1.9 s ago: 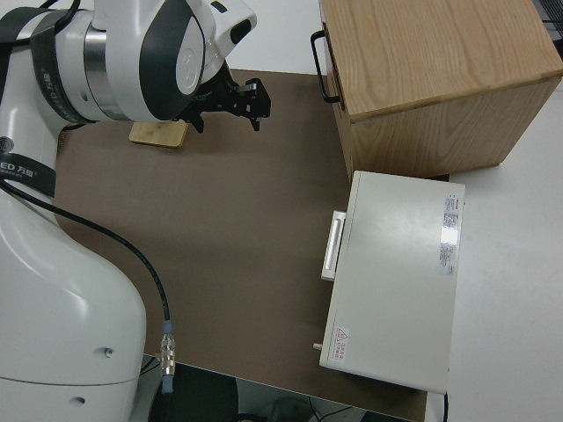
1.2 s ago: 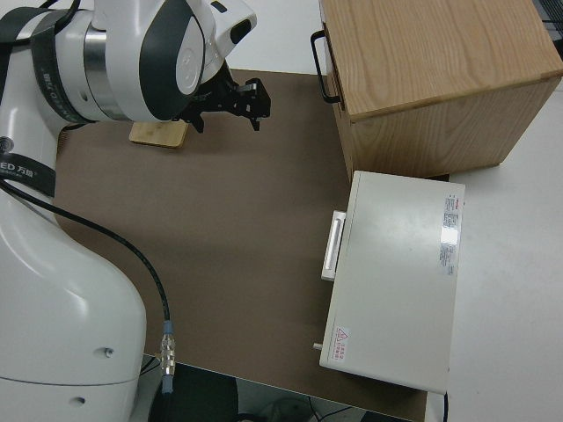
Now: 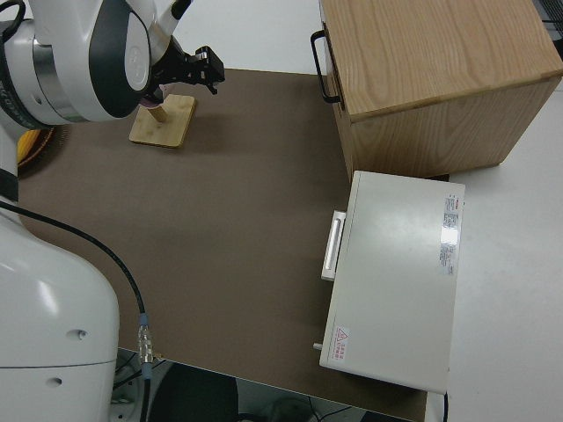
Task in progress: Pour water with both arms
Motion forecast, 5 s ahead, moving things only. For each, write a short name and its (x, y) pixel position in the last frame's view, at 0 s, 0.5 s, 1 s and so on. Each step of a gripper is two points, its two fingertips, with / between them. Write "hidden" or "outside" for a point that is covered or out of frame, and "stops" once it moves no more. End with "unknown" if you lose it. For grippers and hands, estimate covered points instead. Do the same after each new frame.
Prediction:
robot's right gripper: (214, 90)/(165, 98) (215, 85)/(169, 94) (194, 75)/(156, 95) (180, 67)/(148, 92) (175, 65)/(145, 89) (168, 63)/(140, 87) (167, 65)/(144, 91) (167, 66)/(149, 90) (164, 68)/(150, 91) (162, 75)/(150, 95) (165, 77)/(158, 90)

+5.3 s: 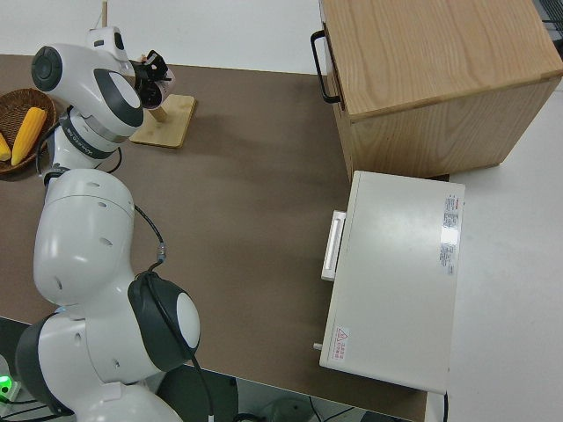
pink mug: (157, 86) (157, 86) (157, 87) (158, 87) (158, 87) (158, 88) (159, 88) (162, 87) (164, 85) (167, 83) (181, 93)
robot's right gripper: (170, 77)/(164, 87) (169, 75)/(164, 84) (168, 78)/(163, 85) (166, 78)/(164, 80) (166, 78)/(164, 80) (166, 77)/(164, 79) (166, 75)/(165, 77) (167, 75)/(166, 76) (170, 74)/(168, 76) (174, 71)/(173, 73) (194, 71)/(192, 73)

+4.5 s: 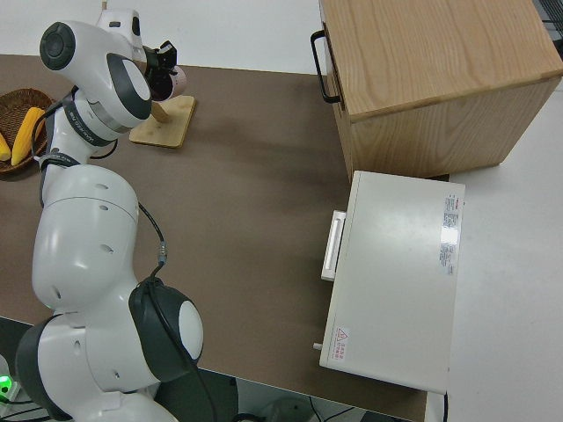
pink mug: (167, 83) (182, 94) (198, 106) (201, 124) (170, 149) (110, 163) (63, 171) (34, 171) (14, 176) (13, 188) (19, 196)
robot's right gripper: (174, 71)/(173, 72) (196, 71)/(195, 73) (221, 87)/(219, 88) (224, 112)/(222, 113) (191, 148)/(188, 149) (126, 167)/(123, 167) (74, 172)/(72, 171) (44, 171)/(42, 170) (21, 191)/(19, 189) (25, 206)/(23, 205) (36, 210)/(34, 209)

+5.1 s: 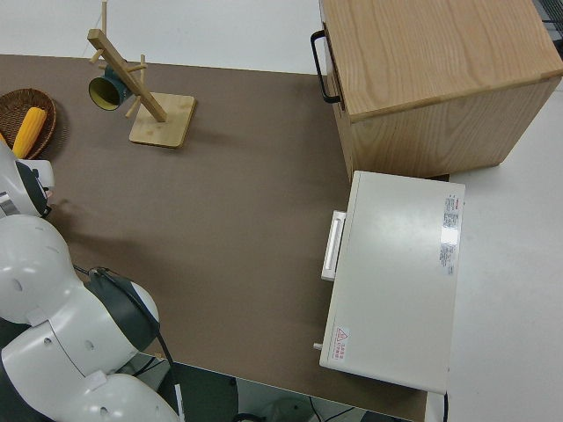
robot's right gripper: (37, 212)/(35, 211) (35, 212)/(33, 211) (38, 212)/(26, 205) (44, 212)/(14, 194) (47, 195)/(15, 182) (100, 159)/(62, 161) (182, 142)/(143, 151) (237, 134)/(197, 141) (262, 124)/(216, 126) (263, 135)/(217, 135) (267, 129)/(221, 129)

